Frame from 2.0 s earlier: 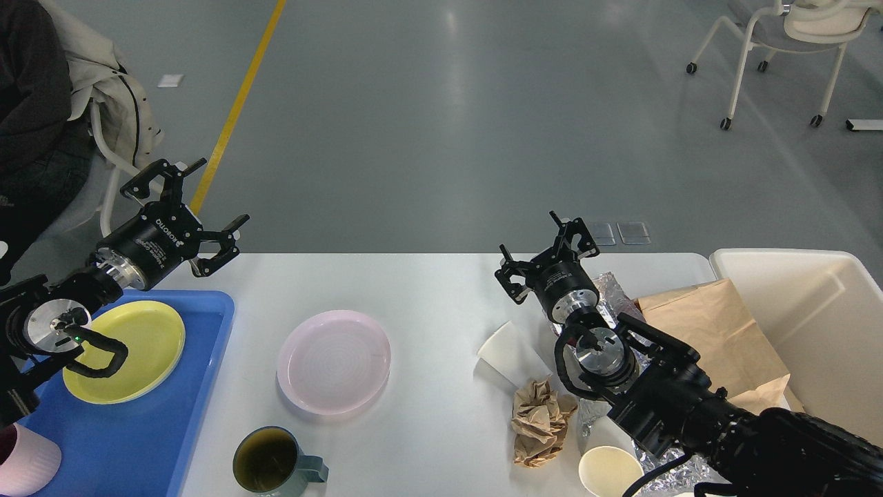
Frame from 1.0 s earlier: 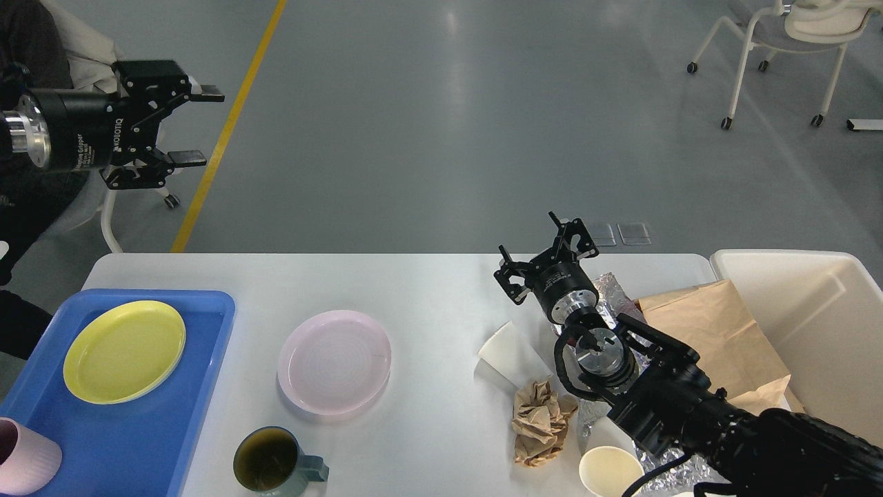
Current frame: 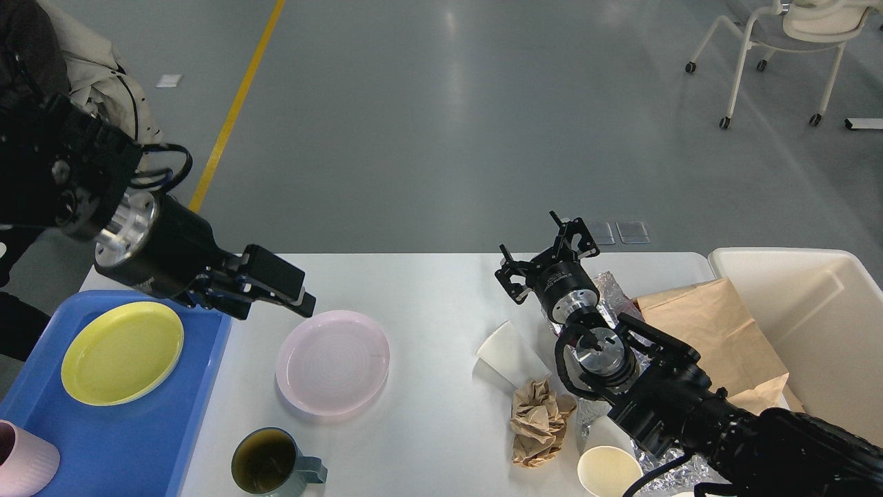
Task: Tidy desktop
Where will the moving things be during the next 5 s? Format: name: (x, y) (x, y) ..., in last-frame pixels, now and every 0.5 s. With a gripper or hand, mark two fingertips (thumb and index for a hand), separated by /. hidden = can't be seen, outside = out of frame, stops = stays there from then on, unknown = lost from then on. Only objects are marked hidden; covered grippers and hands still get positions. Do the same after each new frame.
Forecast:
teal mug: (275, 464) (275, 464) (275, 464) (275, 464) (274, 464) (271, 466) (235, 421) (150, 420) (132, 433) (115, 446) (108, 451)
robot's left gripper: (312, 308)/(253, 309) (291, 406)/(239, 400) (268, 429)/(226, 422) (246, 451)/(215, 444) (254, 457)/(232, 450) (250, 454)/(250, 454) (247, 412)/(247, 412) (77, 390)/(77, 390) (47, 424)/(46, 424) (72, 434)/(47, 429) (81, 340)/(38, 336)

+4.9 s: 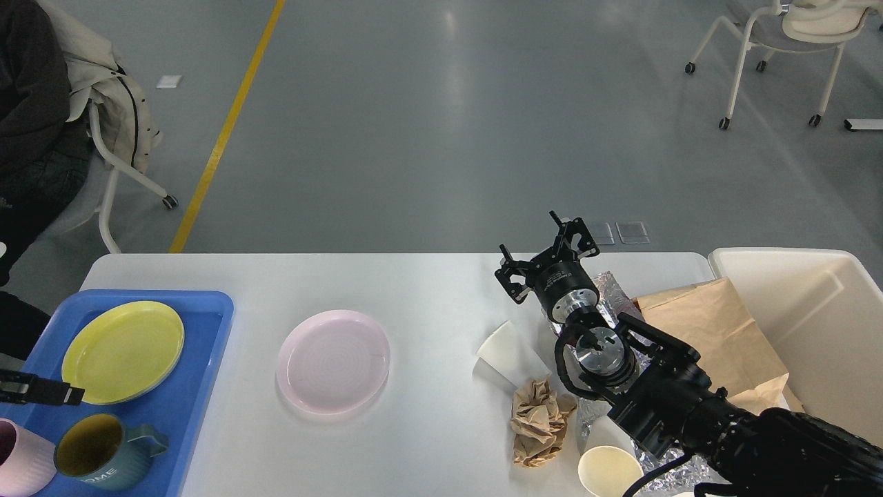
pink plate: (334, 363) (334, 363) (334, 363) (335, 363) (336, 363) (337, 363) (337, 363) (329, 364) (325, 367) (283, 305) (209, 291)
robot's left gripper: (81, 387)/(40, 382) (165, 184)/(122, 187) (274, 301)/(237, 294) (274, 332)/(242, 330) (270, 350)/(238, 348) (279, 362)/(254, 360) (280, 366)/(265, 365) (271, 365)/(270, 365) (271, 357)/(271, 357) (231, 290)/(231, 290) (107, 263)/(107, 263)

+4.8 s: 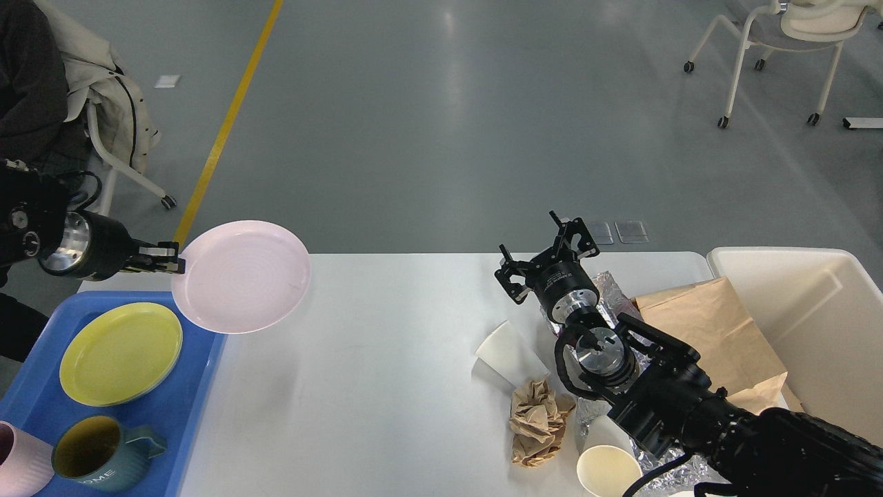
pink plate: (241, 276) (177, 305) (113, 334) (99, 348) (115, 354) stops
robot's left gripper: (181, 262)/(181, 262) (42, 294)/(42, 294) (19, 323)/(19, 323) (30, 336)/(25, 336) (60, 334)/(11, 335) (98, 219)/(49, 235) (80, 60)/(93, 118) (30, 28)/(94, 88) (42, 44)/(113, 94) (93, 83)/(154, 128) (122, 143)/(179, 181)

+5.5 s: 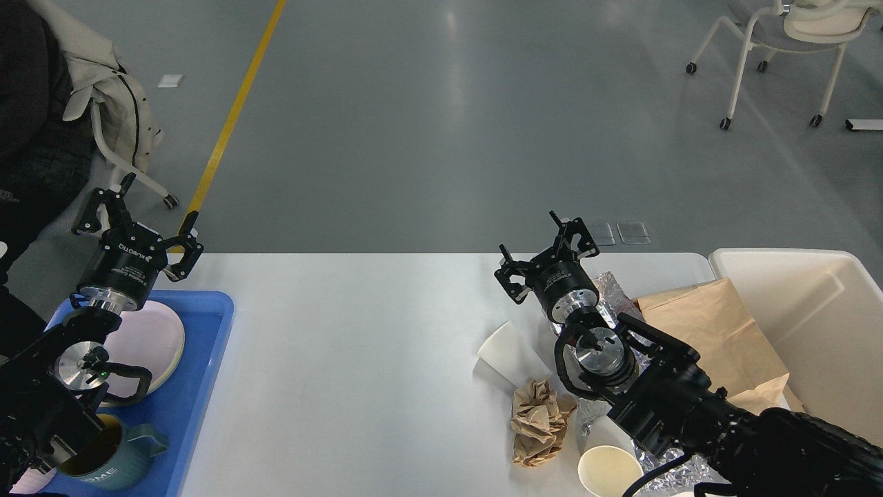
robot's right gripper: (552, 213)/(507, 243) (552, 214)/(507, 244) (552, 213)/(507, 243) (552, 213)/(507, 243) (552, 213)/(507, 243) (542, 194)/(495, 223) (583, 95)/(523, 120) (663, 69)/(597, 95) (675, 76)/(610, 102) (600, 77)/(553, 123) (531, 206)/(590, 215)

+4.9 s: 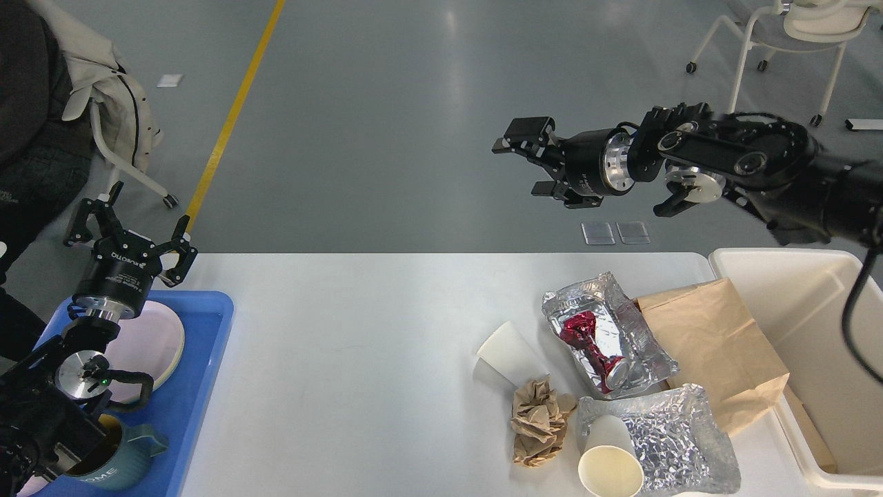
flat brown paper bag: (712, 356) (712, 356) (712, 356) (712, 356) (712, 356) (712, 356) (703, 357) (688, 321) (741, 267) (815, 208) (879, 244)
crumpled brown paper: (541, 421) (541, 421) (541, 421) (541, 421) (541, 421) (541, 421) (541, 421) (522, 414) stops
crinkled foil sheet: (657, 440) (657, 440) (657, 440) (657, 440) (657, 440) (657, 440) (657, 440) (634, 443) (631, 447) stops
white paper cup: (608, 458) (608, 458) (608, 458) (608, 458) (608, 458) (608, 458) (608, 458) (588, 472) (603, 473) (629, 470) (617, 471)
robot's right gripper: (513, 181)/(563, 202) (567, 284)/(649, 303) (636, 308)/(703, 301) (746, 327)/(812, 319) (708, 337)/(768, 339) (727, 336)/(768, 337) (735, 345)/(735, 345) (704, 320)/(704, 320) (747, 193)/(747, 193) (848, 172)/(848, 172) outside

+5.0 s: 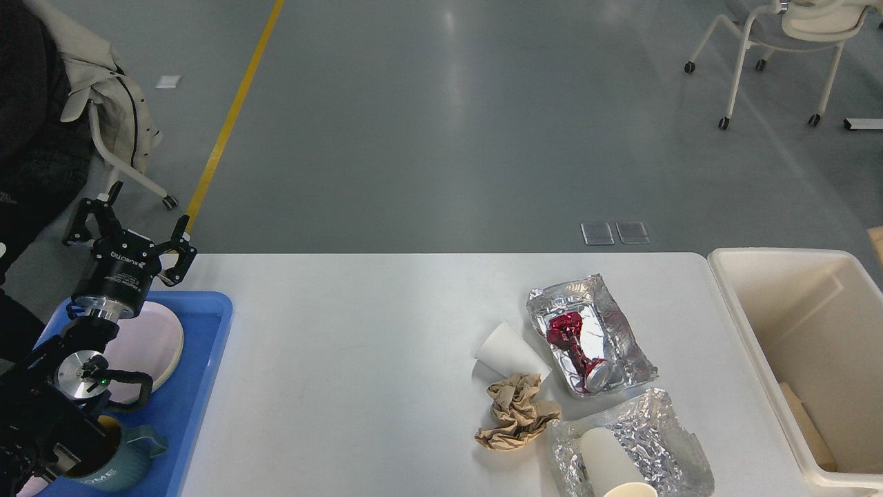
foil tray: (592, 337) (592, 337) (592, 337) (592, 337) (592, 337) (592, 337) (592, 337) (601, 324) (617, 300) (717, 198) (821, 159)
crushed red can: (578, 351) (578, 351) (578, 351) (578, 351) (578, 351) (578, 351) (578, 351) (584, 340) (595, 321) (683, 226) (804, 186)
human hand: outside outside outside outside outside outside (29, 189)/(21, 196) (47, 181)/(39, 188) (54, 177)/(46, 184) stops
robot's right gripper: outside (854, 337)/outside (834, 278)/outside (683, 216)/(755, 223) (620, 231)/(685, 221) (578, 289)/(632, 277) (597, 308)/(645, 296) (632, 319)/(632, 319) (630, 309)/(630, 309) (754, 178)/(754, 178) outside

